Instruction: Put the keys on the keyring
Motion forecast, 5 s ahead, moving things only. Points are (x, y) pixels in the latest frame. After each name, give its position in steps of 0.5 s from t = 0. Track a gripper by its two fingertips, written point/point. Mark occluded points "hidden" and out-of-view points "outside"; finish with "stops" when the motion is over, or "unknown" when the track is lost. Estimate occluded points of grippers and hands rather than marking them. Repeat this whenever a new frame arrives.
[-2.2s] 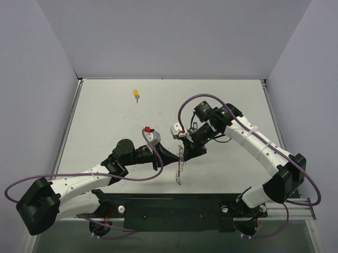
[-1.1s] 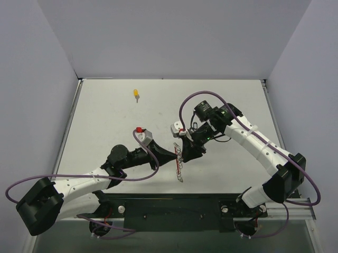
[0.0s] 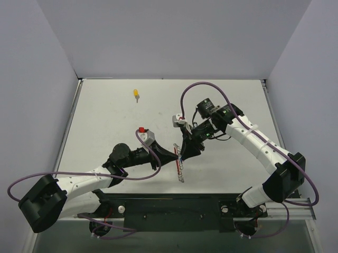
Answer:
red keyring holder with metal rings: (179, 162) (179, 162) (182, 161) (190, 158) (191, 155) (193, 153) (192, 154) (191, 155) (192, 156) (192, 156) (190, 154)
robot's left gripper: (178, 156)/(178, 156) (177, 155)/(177, 155) (178, 155)/(178, 155) (170, 140)/(173, 150) (183, 155)/(185, 165) (186, 147)/(188, 151) (187, 147)/(189, 151) (190, 148)/(191, 149) (191, 148)/(191, 148) (192, 149)/(192, 149) (181, 147)/(181, 147)
robot's right gripper: (182, 158)/(181, 154) (180, 157)/(179, 154) (180, 156)/(180, 155) (195, 151)/(195, 149) (199, 142)/(198, 141) (194, 146)/(194, 144) (193, 148)/(193, 146) (193, 148)/(192, 147) (194, 149)/(193, 148) (194, 149)/(193, 148) (195, 150)/(193, 143)

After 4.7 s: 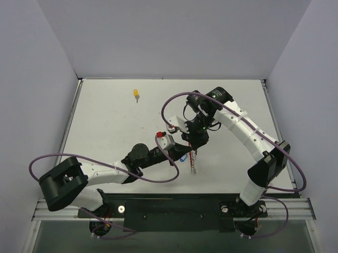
red keyring holder with metal rings: (192, 156) (189, 152) (187, 148) (191, 145) (191, 145) (191, 145) (191, 145) (191, 146) (191, 146) (193, 147) (197, 148)
robot's left gripper: (191, 148)/(191, 148) (178, 150)/(178, 150) (187, 142)/(187, 142) (190, 139)/(190, 139) (190, 140)/(190, 140) (190, 140)/(190, 140) (190, 139)/(190, 139) (190, 139)/(190, 139) (189, 138)/(189, 138) (177, 134)/(181, 142) (188, 153)/(191, 161)
robot's right gripper: (194, 149)/(193, 147) (193, 150)/(190, 142) (197, 143)/(195, 137) (197, 144)/(196, 139) (195, 145)/(194, 140) (195, 146)/(194, 141) (195, 142)/(194, 137) (192, 142)/(191, 139) (191, 141)/(191, 140) (196, 144)/(195, 142) (198, 143)/(198, 141)

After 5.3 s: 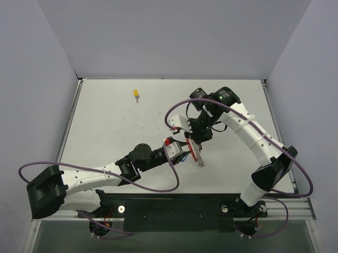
red keyring holder with metal rings: (195, 150) (194, 152) (193, 152) (192, 152) (194, 152) (182, 146) (183, 149) (184, 152) stops
robot's left gripper: (188, 143)/(192, 151) (190, 141)/(192, 145) (191, 142)/(193, 145) (192, 143)/(193, 145) (193, 145)/(193, 145) (180, 141)/(180, 141) (181, 142)/(181, 142) (184, 145)/(184, 145) (186, 148)/(186, 148) stops
robot's right gripper: (197, 143)/(197, 142) (196, 145)/(195, 143) (195, 146)/(195, 144) (195, 146)/(194, 144) (195, 147)/(195, 146) (198, 145)/(196, 136) (194, 143)/(192, 136) (191, 146)/(189, 141) (192, 152)/(192, 149) stops

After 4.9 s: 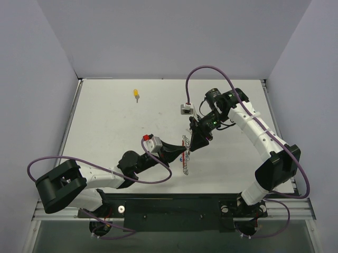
red keyring holder with metal rings: (185, 154) (186, 154) (185, 153) (185, 152) (184, 150) (185, 153) (185, 153) (185, 153) (188, 153) (190, 153) (193, 153)
robot's left gripper: (186, 147)/(186, 147) (186, 147)/(186, 147) (185, 146)/(185, 146) (184, 144)/(184, 144) (183, 143)/(183, 143) (185, 146)/(185, 146) (185, 145)/(185, 145) (185, 145)/(185, 145) (177, 138)/(181, 145) (185, 153)/(188, 160) (187, 146)/(190, 152)

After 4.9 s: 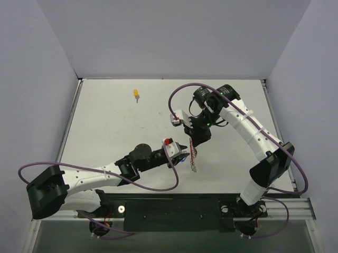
red keyring holder with metal rings: (193, 153) (191, 153) (190, 153) (186, 150) (182, 145) (180, 142) (179, 140) (179, 140) (180, 141) (180, 141) (188, 147)
robot's left gripper: (187, 147)/(190, 153) (189, 143)/(191, 147) (191, 145)/(191, 145) (189, 145)/(189, 145) (180, 138)/(180, 138) (178, 135)/(178, 135) (178, 134)/(178, 134) (178, 134)/(178, 134) (178, 134)/(178, 134) (178, 134)/(178, 134) (173, 136)/(177, 141)
robot's right gripper: (194, 146)/(193, 145) (192, 147)/(192, 146) (193, 148)/(192, 146) (193, 147)/(192, 143) (192, 151)/(190, 144) (191, 147)/(189, 141) (186, 140)/(185, 134) (183, 139)/(182, 134) (181, 139)/(181, 136) (181, 138)/(181, 136) (188, 144)/(188, 142)

